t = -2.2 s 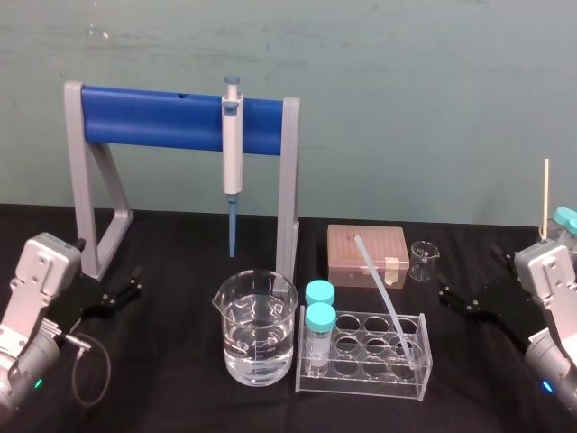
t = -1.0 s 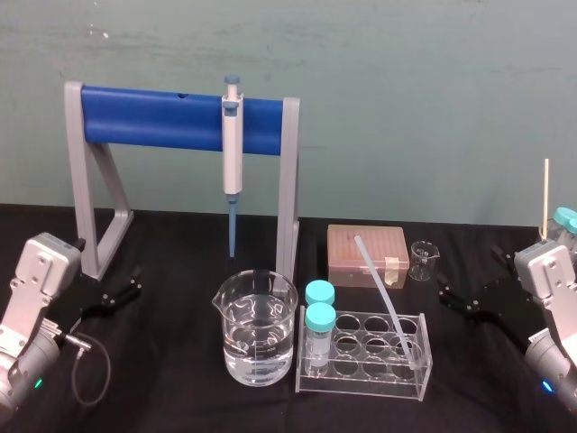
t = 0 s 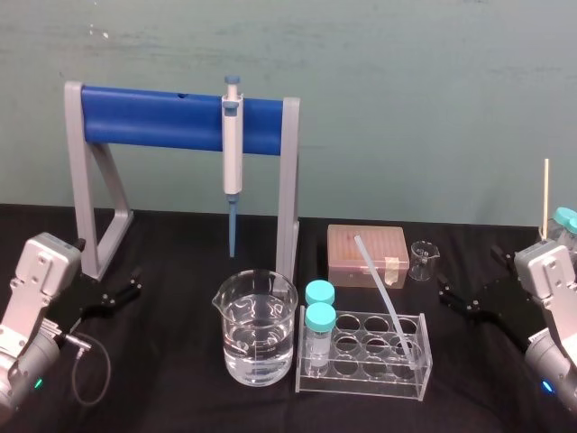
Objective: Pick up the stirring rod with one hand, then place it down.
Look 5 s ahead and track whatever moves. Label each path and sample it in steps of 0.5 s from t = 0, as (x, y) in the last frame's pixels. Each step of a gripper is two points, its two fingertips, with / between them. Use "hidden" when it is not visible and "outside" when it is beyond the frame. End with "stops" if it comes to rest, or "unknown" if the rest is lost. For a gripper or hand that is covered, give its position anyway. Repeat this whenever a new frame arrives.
robot's right gripper: (440, 273)/(490, 249) (440, 273)/(490, 248) (432, 249)/(486, 220) (391, 251)/(442, 212) (363, 250)/(410, 212) (351, 250)/(392, 217) (346, 258)/(384, 228) (346, 262)/(384, 233) (346, 262)/(384, 234) (352, 257)/(376, 238) (363, 251)/(370, 246)

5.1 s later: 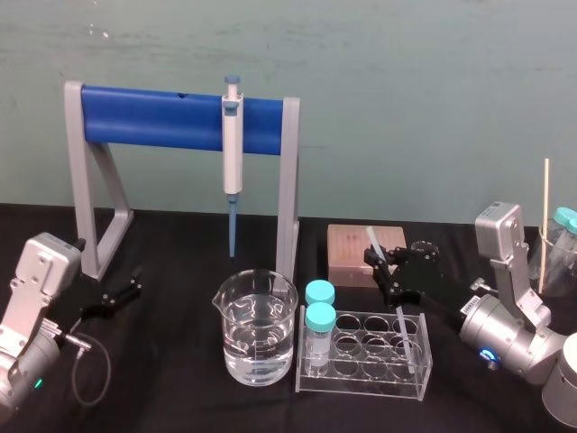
translucent white stirring rod: (395, 300) (396, 298) (398, 270) (399, 232) (414, 222) (420, 222) stops
robot's right gripper: (365, 251)/(369, 248) (366, 251)/(369, 248) (371, 223)/(375, 220) (370, 183)/(374, 180) (394, 173)/(399, 170) (407, 173)/(411, 171) stops

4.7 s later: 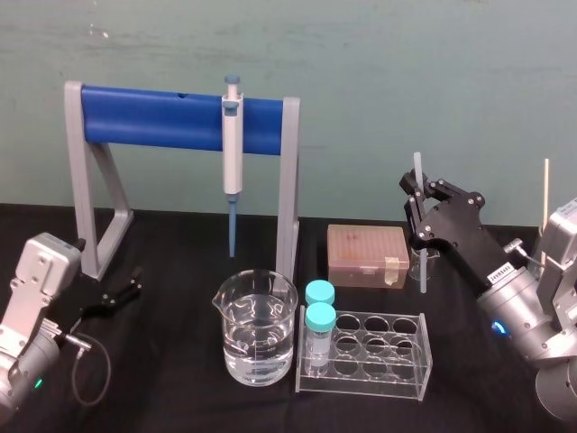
translucent white stirring rod: (422, 222) (422, 222) (422, 222) (422, 222) (421, 223) (401, 244) (401, 258) (401, 266) (406, 277) (401, 279) (398, 277)
robot's right gripper: (405, 173)/(410, 171) (405, 173)/(410, 171) (405, 173)/(410, 171) (405, 173)/(410, 171) (404, 174)/(409, 172) (381, 195)/(385, 192) (379, 210)/(384, 207) (378, 218)/(383, 215) (382, 228)/(386, 225) (375, 234)/(380, 231) (375, 228)/(379, 226)

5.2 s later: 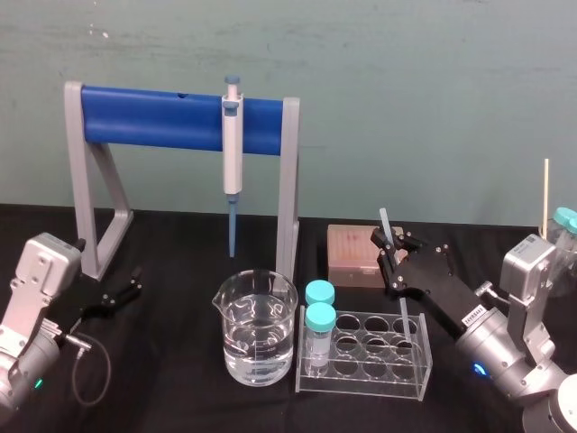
translucent white stirring rod: (398, 276) (396, 282) (400, 292) (401, 294) (396, 297) (391, 300) stops
robot's right gripper: (375, 229)/(379, 226) (371, 237)/(375, 234) (377, 248)/(381, 245) (378, 248)/(382, 245) (369, 250)/(385, 239) (359, 256)/(395, 233) (356, 259)/(398, 231) (376, 217)/(425, 192) (424, 220)/(475, 205) (424, 244)/(473, 230) (424, 242)/(473, 229)

